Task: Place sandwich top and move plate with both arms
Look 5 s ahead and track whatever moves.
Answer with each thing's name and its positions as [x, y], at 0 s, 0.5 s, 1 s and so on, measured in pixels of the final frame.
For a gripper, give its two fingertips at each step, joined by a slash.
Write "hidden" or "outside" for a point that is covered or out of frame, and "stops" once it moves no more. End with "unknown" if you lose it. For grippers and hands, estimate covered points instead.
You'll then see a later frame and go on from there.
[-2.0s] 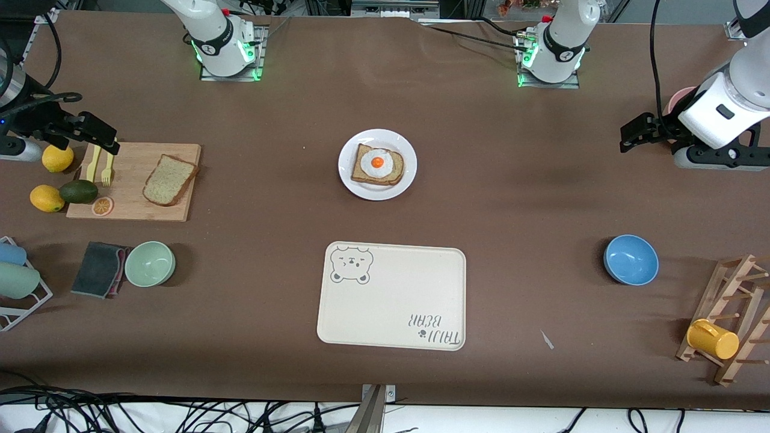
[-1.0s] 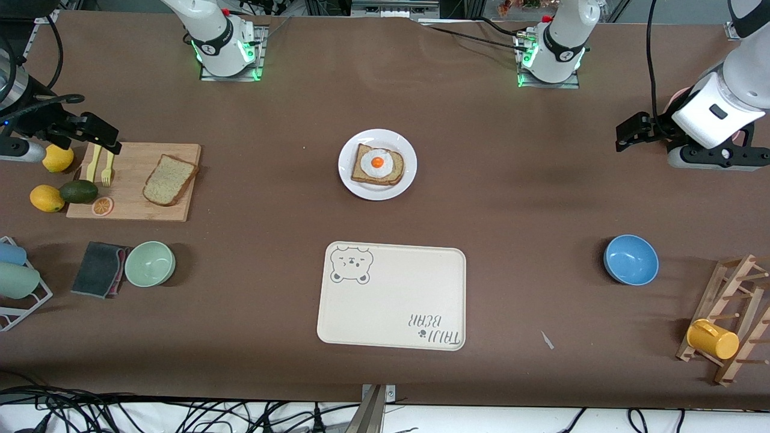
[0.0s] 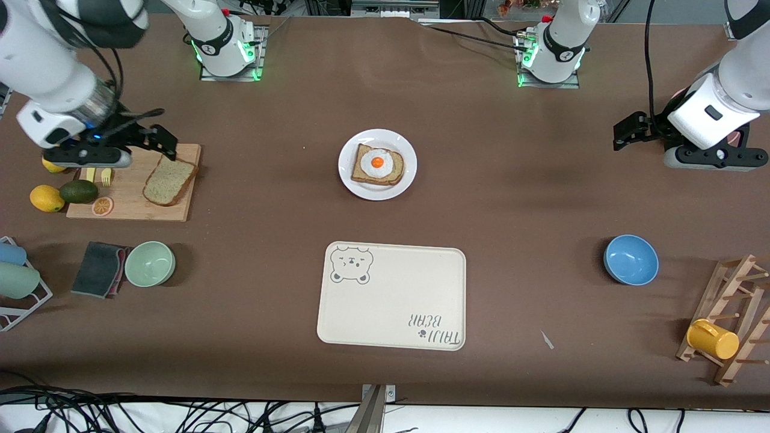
plain bread slice: [170, 180] [170, 180] [170, 180] [170, 180] [170, 180] [169, 180] [166, 180] [174, 188] [210, 167] [239, 161] hidden
robot's right gripper: [131, 156]/[172, 157] [166, 167]/[205, 172] [175, 168]/[209, 176] [182, 164]/[210, 171] [182, 166]/[204, 171] [179, 165]/[198, 170] [186, 168]/[191, 169] [190, 172]/[194, 173] [228, 150]/[231, 151] [266, 144]/[269, 145] [331, 152]/[334, 154]

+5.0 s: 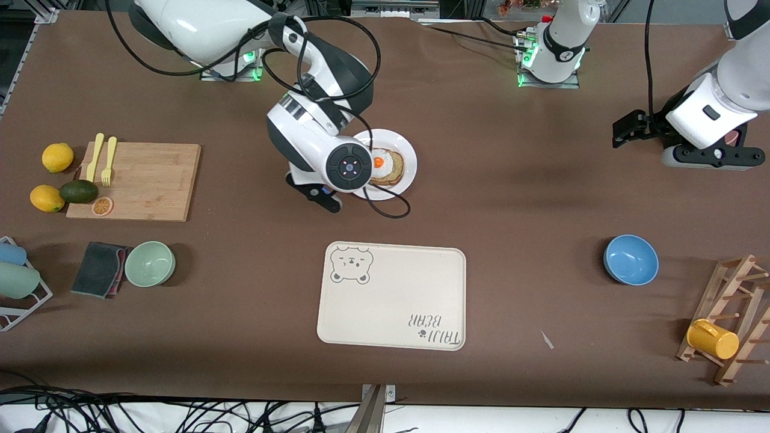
robot's left gripper: [615, 143]/[662, 145] [615, 143]/[662, 145] [615, 143]/[662, 145] [615, 143]/[662, 145] [615, 143]/[662, 145] [615, 143]/[662, 146] [614, 143]/[661, 146] [593, 137]/[639, 142] [528, 122]/[566, 134] [467, 157]/[500, 169] [419, 169]/[447, 178]
robot's right gripper: [329, 152]/[331, 154] [373, 144]/[375, 147] [384, 147]/[386, 149] [388, 144]/[390, 146] [382, 147]/[396, 160] [364, 147]/[395, 166] [273, 138]/[312, 154] [147, 141]/[188, 154] [56, 129]/[103, 140] [58, 126]/[105, 137] [64, 125]/[109, 135]

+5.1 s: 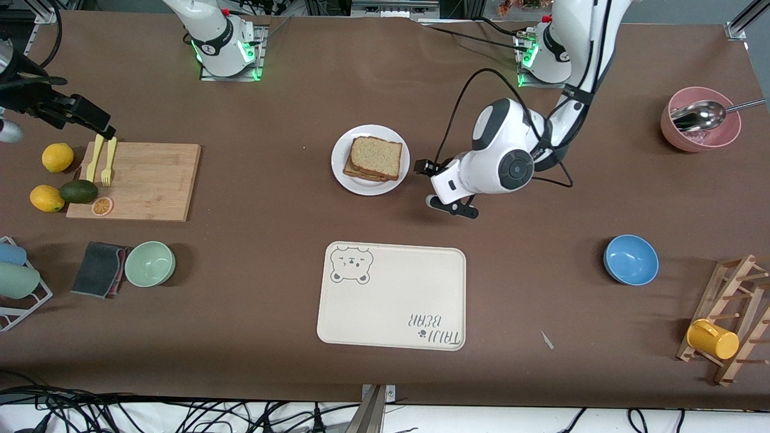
plain bread slice: [377, 156] [377, 156] [377, 156] [377, 156] [377, 156] [377, 156] [378, 158] [381, 166] [383, 196] [389, 231] [395, 252]
white round plate: [371, 160] [371, 160] [371, 160] [371, 160] [371, 160] [371, 160] [372, 162] [374, 168] [375, 200] [379, 235] [385, 257]
bread slice with fried egg: [371, 161] [371, 161] [371, 161] [371, 161] [371, 161] [371, 161] [372, 163] [374, 168] [375, 200] [379, 236] [385, 258]
robot's left gripper: [417, 170]/[444, 179] [404, 168]/[425, 177] [408, 173]/[421, 181] [405, 163]/[413, 170] [404, 162]/[410, 167] [402, 162]/[405, 166] [403, 164]/[404, 165] [408, 170]/[409, 171] [408, 196]/[408, 196] [426, 241]/[426, 241] [430, 276]/[431, 276]
robot's right gripper: [66, 125]/[111, 135] [101, 131]/[144, 138] [115, 130]/[157, 137] [123, 126]/[165, 136] [121, 133]/[165, 141] [126, 142]/[169, 148] [139, 142]/[182, 147] [134, 143]/[178, 148] [116, 146]/[159, 153] [108, 151]/[150, 159] [101, 160]/[141, 166]

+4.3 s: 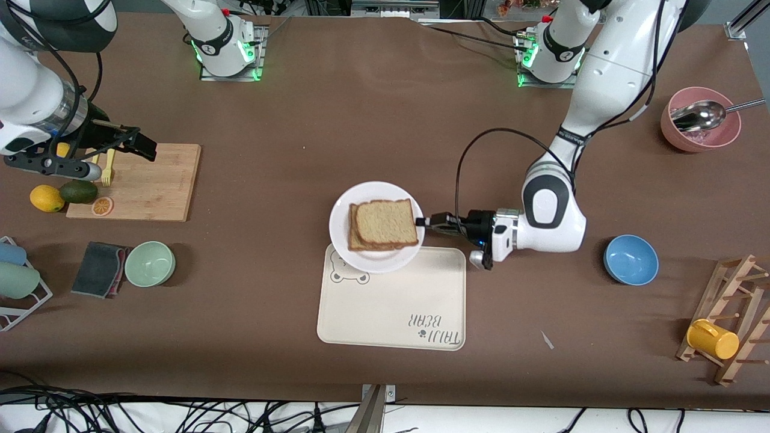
plain bread slice: [387, 223] [393, 244] [398, 266] [403, 287] stops
white round plate: [377, 226] [383, 248] [389, 271] [396, 293] stops
bread slice with fried egg: [377, 227] [383, 250] [389, 272] [396, 294] stops
robot's left gripper: [416, 222]/[416, 223] [433, 268]/[434, 268] [428, 280]/[429, 280] [430, 281]/[437, 284] [434, 280]/[449, 287] [457, 262]/[480, 274] [513, 234]/[546, 251] [552, 202]/[594, 220] [549, 161]/[597, 172] [599, 170]/[650, 175] [599, 156]/[648, 160]
robot's right gripper: [108, 149]/[151, 156] [108, 157]/[149, 164] [93, 162]/[133, 168] [83, 168]/[126, 176] [85, 168]/[128, 176] [92, 170]/[133, 179] [91, 171]/[131, 179] [83, 172]/[124, 181] [82, 170]/[123, 178] [82, 164]/[124, 173] [83, 162]/[126, 170]

